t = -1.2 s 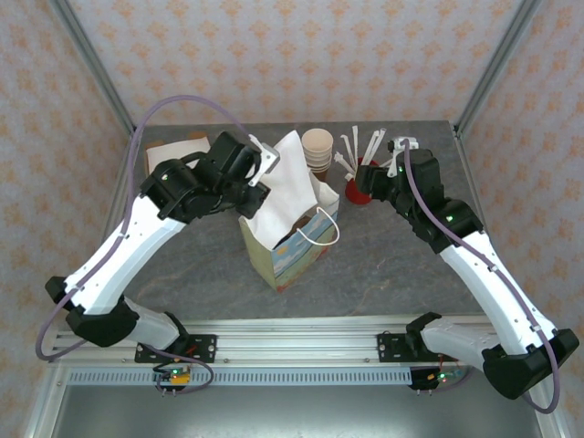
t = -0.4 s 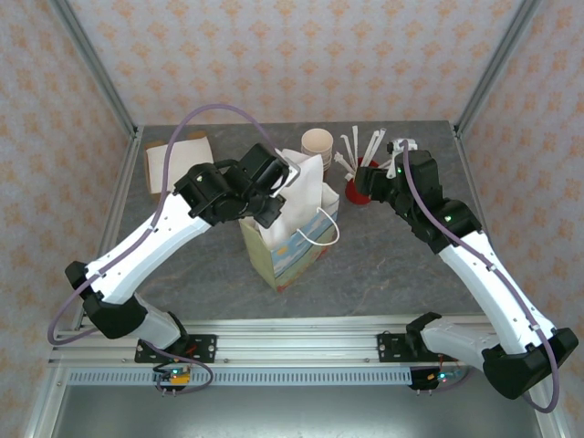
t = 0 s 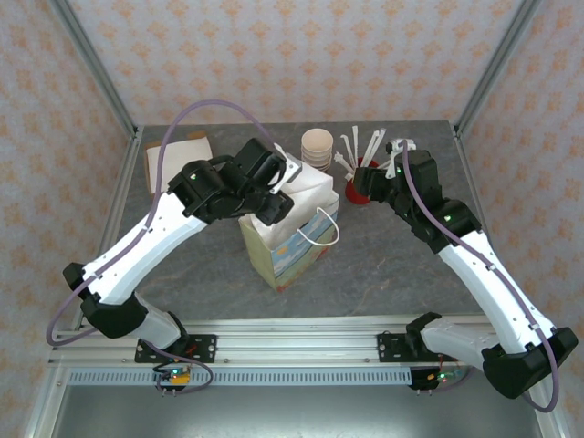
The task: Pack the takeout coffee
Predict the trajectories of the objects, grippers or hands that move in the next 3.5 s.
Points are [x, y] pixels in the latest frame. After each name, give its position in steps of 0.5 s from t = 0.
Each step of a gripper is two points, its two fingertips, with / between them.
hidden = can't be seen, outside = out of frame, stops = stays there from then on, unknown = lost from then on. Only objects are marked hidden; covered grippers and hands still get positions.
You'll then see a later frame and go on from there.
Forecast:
robot's left gripper: [270, 192]/[285, 204] [272, 192]/[289, 206] [283, 198]/[296, 211] [175, 167]/[215, 168] [134, 221]/[167, 206] [160, 212]/[192, 203] [172, 209]/[203, 205] [175, 207]/[207, 204]
robot's right gripper: [361, 172]/[385, 173] [359, 173]/[383, 175] [359, 174]/[383, 175] [395, 162]/[435, 171] [410, 194]/[443, 206] [393, 201]/[424, 208] stops

